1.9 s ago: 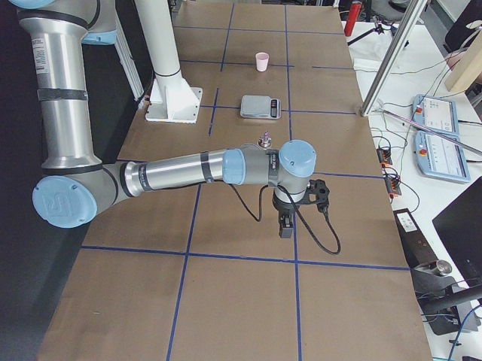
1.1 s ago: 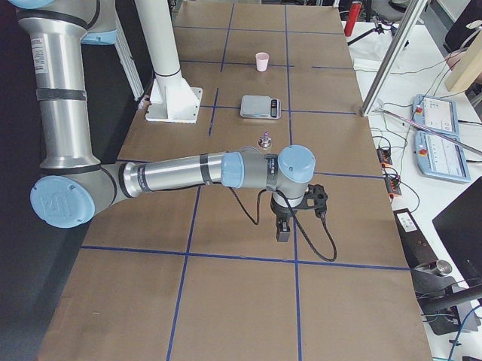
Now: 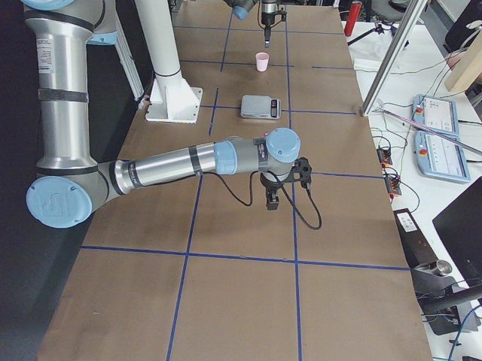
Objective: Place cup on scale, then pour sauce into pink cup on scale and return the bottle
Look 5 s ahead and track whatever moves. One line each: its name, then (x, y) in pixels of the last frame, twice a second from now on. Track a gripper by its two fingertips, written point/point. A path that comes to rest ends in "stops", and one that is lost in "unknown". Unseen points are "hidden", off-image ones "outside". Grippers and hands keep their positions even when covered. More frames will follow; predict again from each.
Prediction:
pink cup: (262, 62) (262, 62) (262, 62) (265, 62) (268, 62) (268, 69) (264, 83) (259, 95) stops
robot's left gripper: (267, 46)/(266, 50) (265, 53)/(265, 58) (263, 56)/(263, 60) (262, 58)/(262, 58) (264, 57)/(264, 58) (267, 66)/(267, 66) (261, 83)/(261, 83) (258, 92)/(258, 92) (257, 92)/(258, 93) (258, 78)/(259, 81) (276, 50)/(278, 51)
robot's right gripper: (267, 180)/(269, 205) (265, 177)/(267, 201) (265, 176)/(267, 200) (265, 175)/(268, 199) (266, 169)/(268, 193) (268, 156)/(269, 178) (267, 149)/(267, 171) (266, 147)/(266, 169) (265, 146)/(265, 168) (259, 135)/(258, 157) (244, 131)/(246, 150)

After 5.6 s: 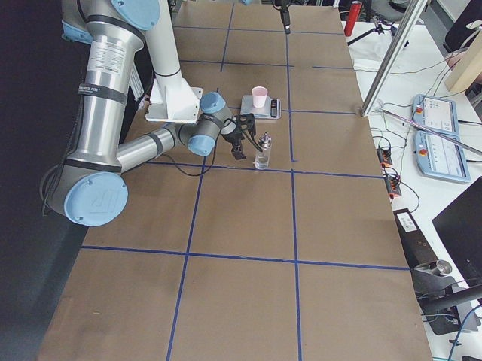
clear glass sauce bottle: (263, 152) (263, 152) (263, 152) (263, 152) (263, 152) (263, 152) (263, 152) (263, 152) (263, 152) (263, 152) (262, 137)
robot's left gripper: (287, 34)/(288, 37) (282, 33)/(282, 38) (281, 26)/(278, 32) (281, 25)/(278, 31) (282, 25)/(279, 31) (282, 25)/(279, 31) (282, 25)/(279, 31) (282, 24)/(279, 30) stops
robot's right gripper: (243, 140)/(244, 158) (241, 140)/(241, 156) (243, 142)/(243, 157) (246, 145)/(246, 161) (250, 145)/(251, 161) (258, 144)/(258, 159) (263, 145)/(263, 160) (266, 144)/(266, 159) (266, 145)/(267, 160) (268, 147)/(269, 158) (269, 138)/(270, 147)

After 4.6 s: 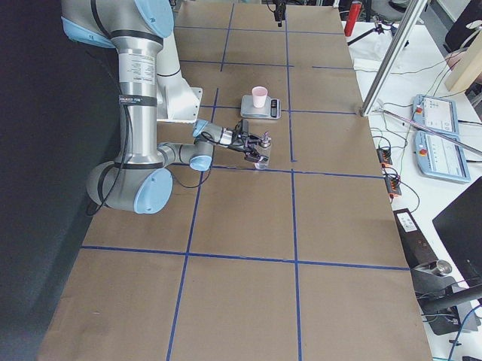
clear glass sauce bottle: (263, 152) (262, 135) (262, 118) (260, 110) (259, 105) (258, 101) (257, 101) (256, 102) (256, 102) (258, 101) (260, 100)
robot's right gripper: (268, 147)/(269, 157) (269, 136)/(271, 145) (267, 119)/(269, 125) (263, 107)/(266, 110) (263, 102)/(266, 101) (258, 108)/(264, 103) (254, 112)/(261, 106) (256, 109)/(264, 102) (257, 109)/(265, 101) (257, 108)/(266, 99) (259, 106)/(268, 97)

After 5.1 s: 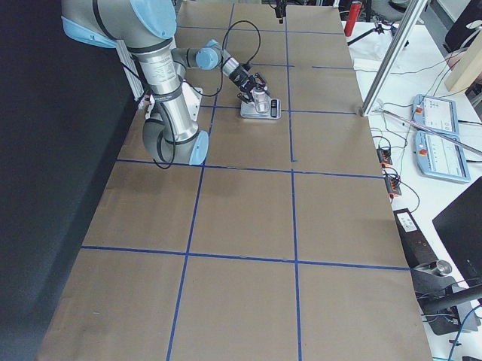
clear glass sauce bottle: (261, 99) (262, 99) (263, 99) (264, 99) (263, 100) (262, 100) (261, 99) (262, 106) (263, 117) (264, 135) (264, 142)
robot's right gripper: (260, 106)/(269, 96) (262, 105)/(271, 95) (262, 105)/(271, 95) (263, 106)/(272, 96) (263, 106)/(272, 96) (264, 104)/(271, 96) (263, 103)/(267, 103) (265, 104)/(264, 110) (269, 118)/(266, 126) (270, 134)/(267, 143) (270, 144)/(267, 153)

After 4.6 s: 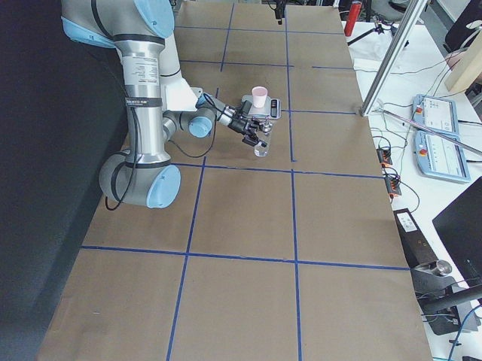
clear glass sauce bottle: (264, 138) (264, 143) (263, 147) (262, 148) (261, 149) (260, 150) stops
robot's right gripper: (270, 136)/(267, 145) (270, 144)/(267, 154) (270, 146)/(266, 156) (269, 146)/(265, 156) (267, 146)/(264, 156) (267, 147)/(264, 157) (267, 147)/(263, 157) (264, 145)/(259, 158) (253, 142)/(249, 156) (241, 141)/(237, 156) (235, 158)/(233, 175)

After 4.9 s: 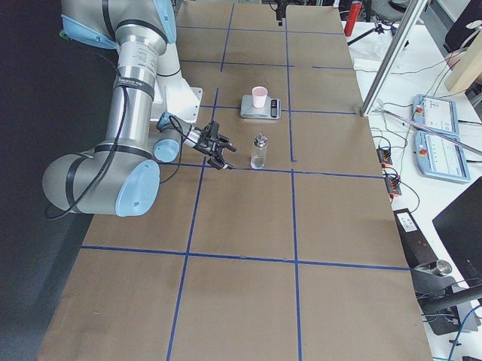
robot's left gripper: (283, 21)/(280, 29) (283, 21)/(280, 29) (284, 20)/(281, 28) (290, 10)/(286, 17) outside/(291, 3) outside/(284, 0) outside/(279, 2) stops
robot's right gripper: (236, 151)/(233, 167) (239, 172)/(239, 189) (267, 181)/(269, 199) (291, 186)/(296, 204) (286, 210)/(294, 232) (267, 224)/(274, 250) (262, 227)/(268, 253) (262, 226)/(268, 252) (260, 229)/(265, 255) (259, 232)/(263, 258) (261, 227)/(267, 253)

